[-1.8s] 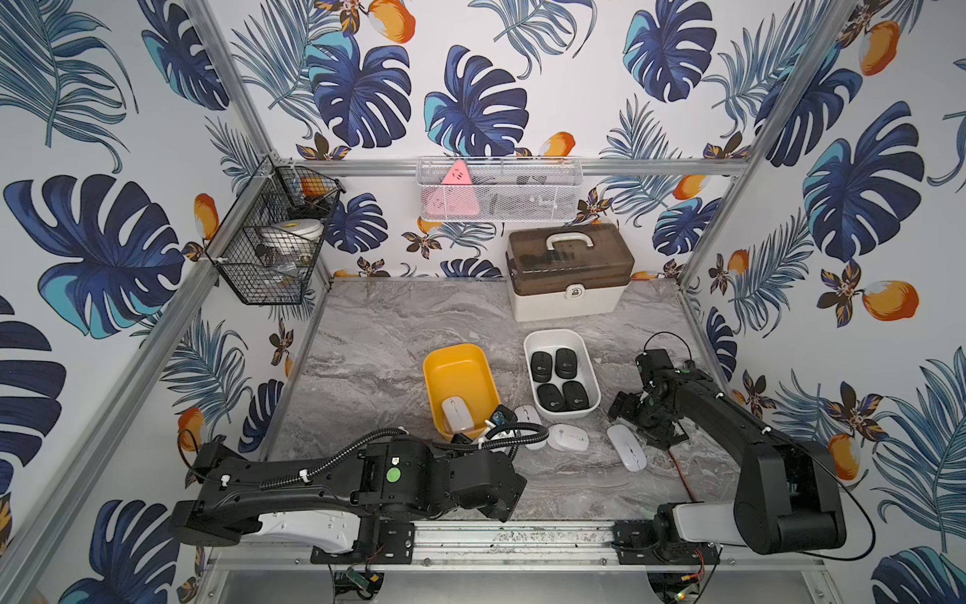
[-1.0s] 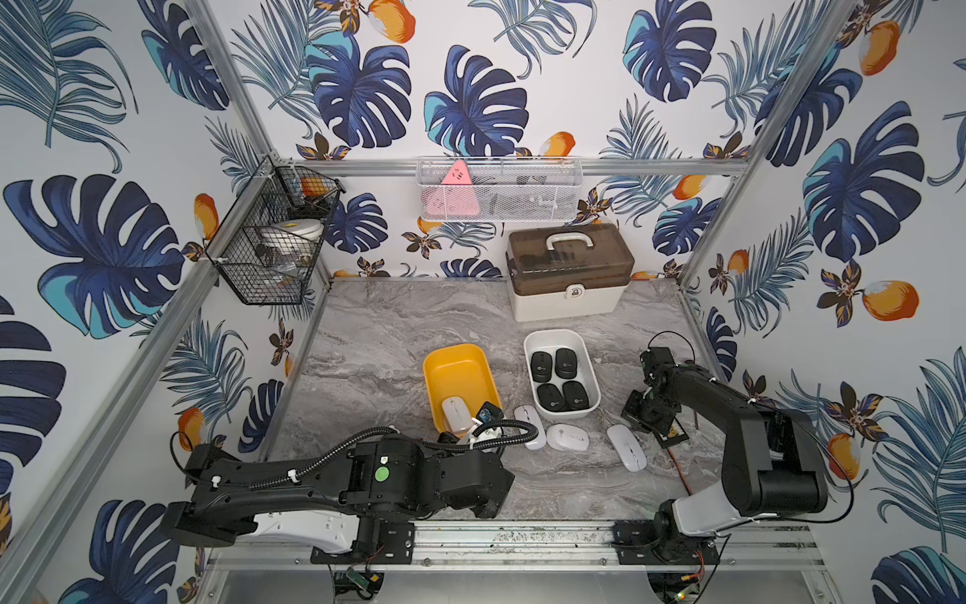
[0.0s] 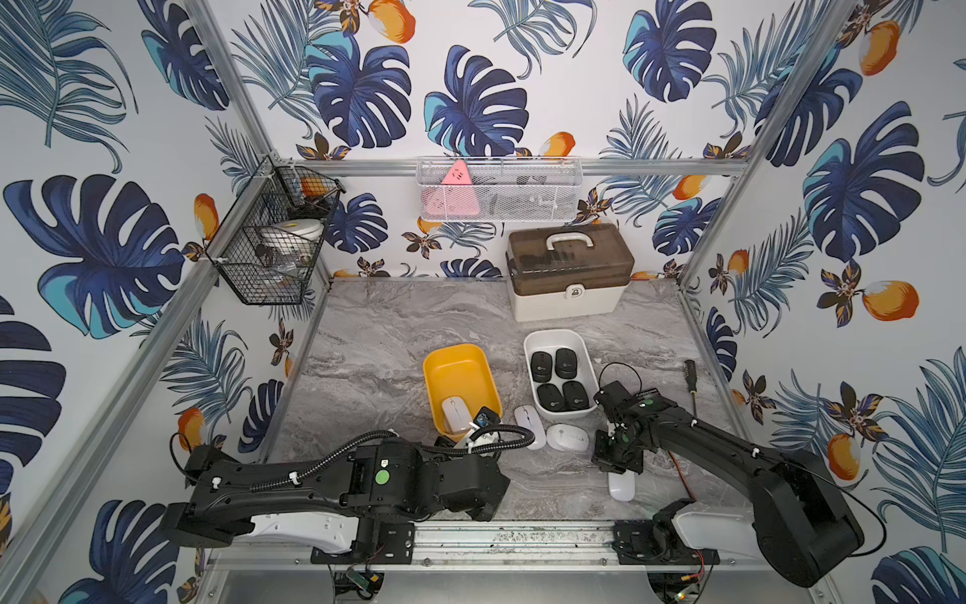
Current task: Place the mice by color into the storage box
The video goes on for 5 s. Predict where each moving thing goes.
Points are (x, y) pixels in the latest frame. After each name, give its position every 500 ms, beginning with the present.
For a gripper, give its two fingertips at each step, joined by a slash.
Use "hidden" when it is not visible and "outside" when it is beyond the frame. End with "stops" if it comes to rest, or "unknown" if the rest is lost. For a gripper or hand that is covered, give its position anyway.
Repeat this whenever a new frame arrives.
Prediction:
white mouse: (620, 477) (622, 477) (621, 476) (620, 475) (619, 474) (613, 456) (557, 408) (483, 398) (477, 402) stops
robot's left gripper: (466, 454)/(506, 483) (459, 455)/(499, 483) (447, 457)/(487, 484) (443, 455)/(484, 483) (454, 446)/(495, 477) (443, 430)/(486, 457) (401, 394)/(449, 397) (376, 404)/(422, 391) (378, 410)/(424, 398) (382, 411)/(426, 400) (386, 409)/(431, 399)
robot's right gripper: (601, 468)/(602, 469) (604, 458)/(644, 475) (603, 469)/(643, 484) (598, 475)/(634, 487) (605, 473)/(630, 482) (608, 458)/(633, 468) (540, 406)/(565, 409) (461, 394)/(483, 391) (469, 406)/(490, 401) (470, 411)/(495, 407) (467, 404)/(499, 401)

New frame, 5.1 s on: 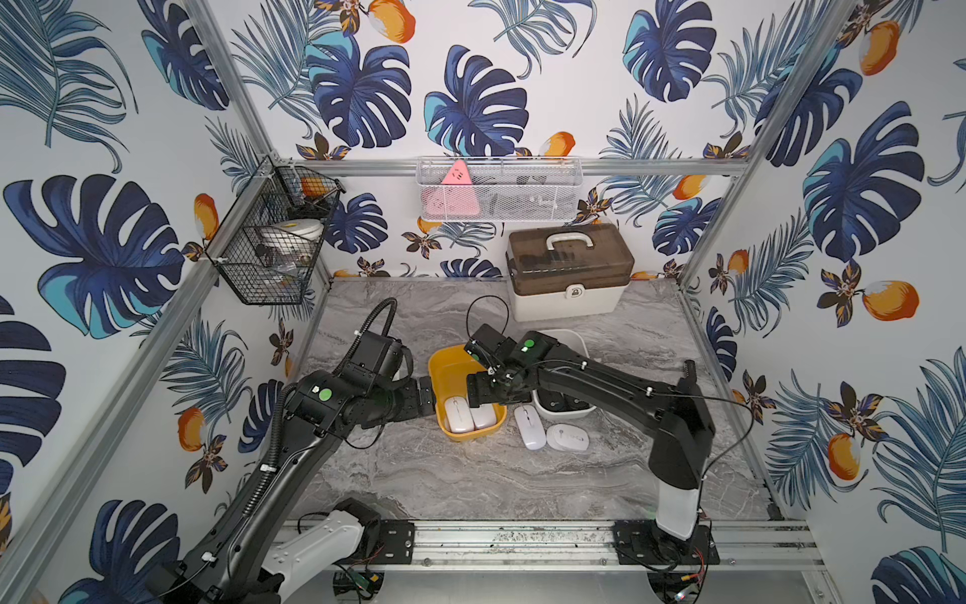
robot's left gripper: (391, 408)/(435, 399) (456, 452)/(501, 462) (496, 465)/(540, 470) (504, 461)/(544, 462) (506, 447)/(543, 445) (508, 436)/(544, 432) (512, 431)/(549, 424) (507, 425)/(542, 416) (503, 423)/(536, 413) (504, 424)/(528, 419) (516, 433)/(541, 434)
robot's right gripper: (472, 400)/(507, 398) (566, 386)/(607, 396) (592, 370)/(633, 382) (596, 372)/(638, 380) (595, 372)/(636, 379) (591, 374)/(632, 380) (589, 377)/(629, 381) (586, 378)/(626, 382) (583, 386)/(622, 388) stops

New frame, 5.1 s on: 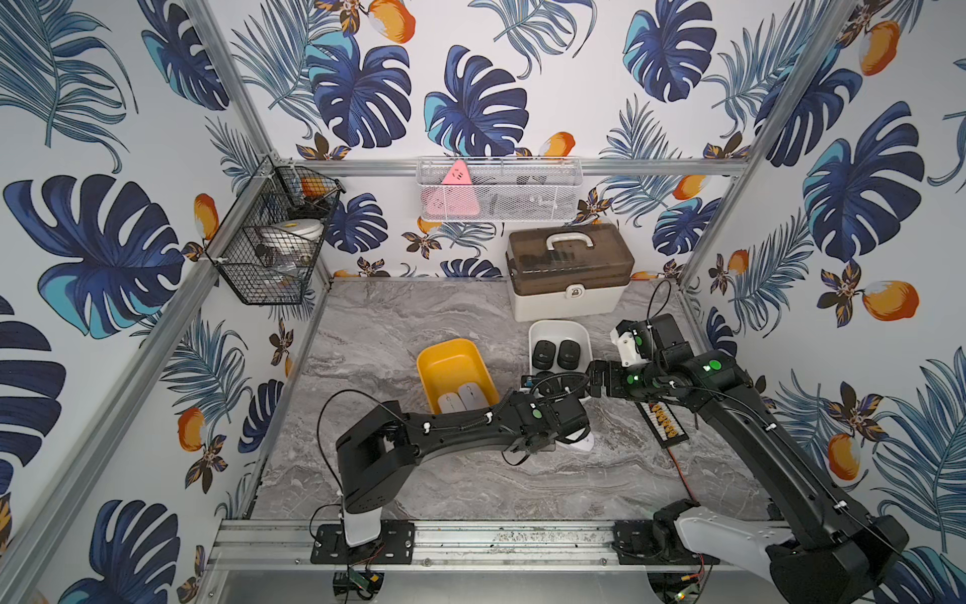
robot's left gripper: (515, 432)/(540, 433) (468, 390)/(493, 384) (432, 377)/(455, 374) (429, 383)/(452, 380) (426, 370)/(458, 363) (456, 388)/(495, 393) (458, 402)/(497, 414) (458, 405)/(497, 418) (497, 430)/(536, 455) (553, 451)/(587, 482) (564, 446)/(594, 476)
robot's right gripper: (581, 382)/(619, 386) (585, 371)/(624, 378) (583, 377)/(621, 386) (577, 390)/(614, 399) (573, 421)/(606, 433) (574, 437)/(575, 437) (575, 420)/(576, 420) (568, 429)/(569, 429) (580, 421)/(595, 428) (626, 380)/(663, 405) (638, 370)/(676, 394)

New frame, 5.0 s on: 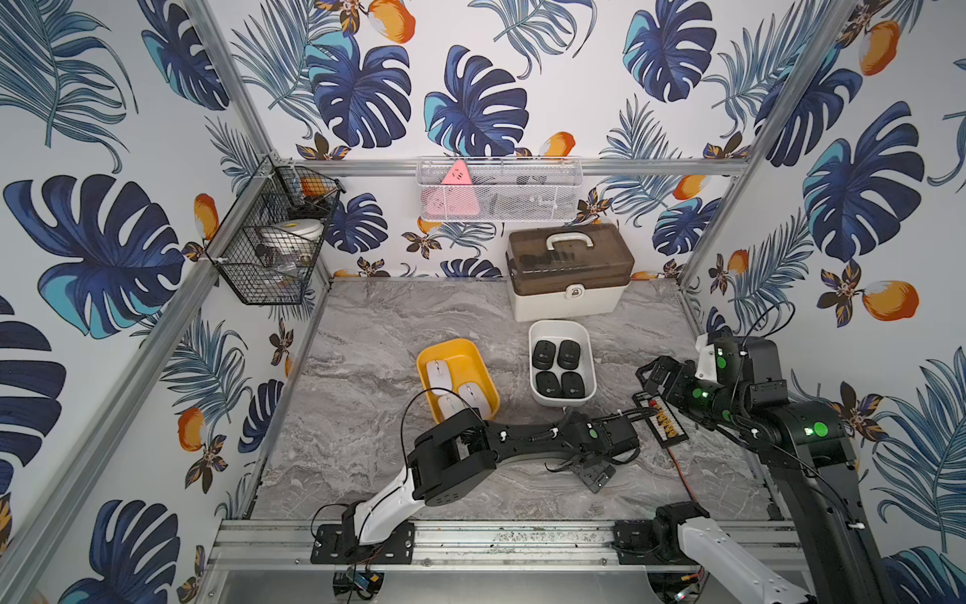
white mouse: (439, 377) (439, 377) (439, 377) hidden (439, 377) (439, 377) (438, 376) (442, 374) (455, 370) (465, 368) (465, 368)
rounded white mouse: hidden hidden (566, 448) (503, 402) (463, 369) (461, 369) (460, 368) (465, 368) (478, 367) (488, 367) (488, 367)
yellow storage box: (457, 385) (457, 385) (457, 385) (457, 385) (457, 385) (457, 385) (457, 385) (461, 384) (472, 384) (480, 384) (480, 384)
robot's left gripper: (565, 445)/(594, 475) (575, 440)/(597, 461) (565, 438)/(587, 456) (486, 393)/(513, 391) (449, 372)/(471, 366) (448, 375)/(477, 368) (434, 357)/(466, 346) (396, 389)/(404, 386) (425, 376)/(434, 373) (401, 367)/(426, 355) (349, 347)/(387, 335)
robot's right gripper: (638, 371)/(677, 395) (637, 377)/(676, 401) (628, 372)/(665, 394) (610, 357)/(636, 371) (587, 372)/(611, 389) (573, 373)/(599, 391) (563, 374)/(594, 390) (565, 364)/(596, 379) (570, 374)/(603, 388) (575, 374)/(610, 386) (600, 355)/(639, 361)

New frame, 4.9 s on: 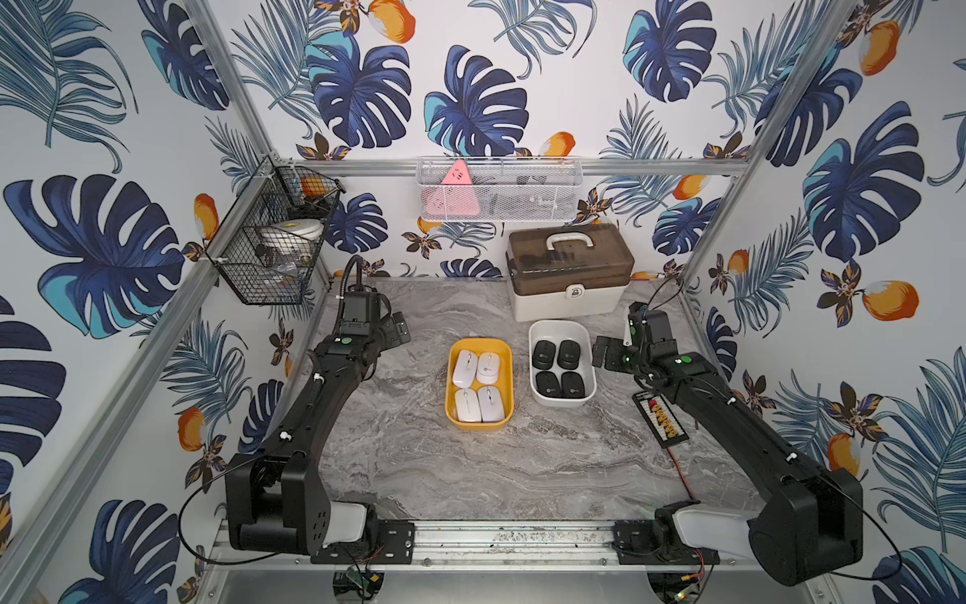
robot's left gripper: (361, 337)/(399, 325) (357, 382)/(393, 372) (383, 367)/(418, 367) stops
robot's right gripper: (594, 348)/(633, 355) (599, 374)/(637, 378) (608, 360)/(644, 365) (607, 360)/(644, 364) (608, 360)/(644, 364) (605, 361)/(640, 364) (601, 359)/(635, 361) (601, 359)/(636, 361) (597, 358)/(631, 357) (602, 360)/(637, 362) (602, 360)/(637, 362)

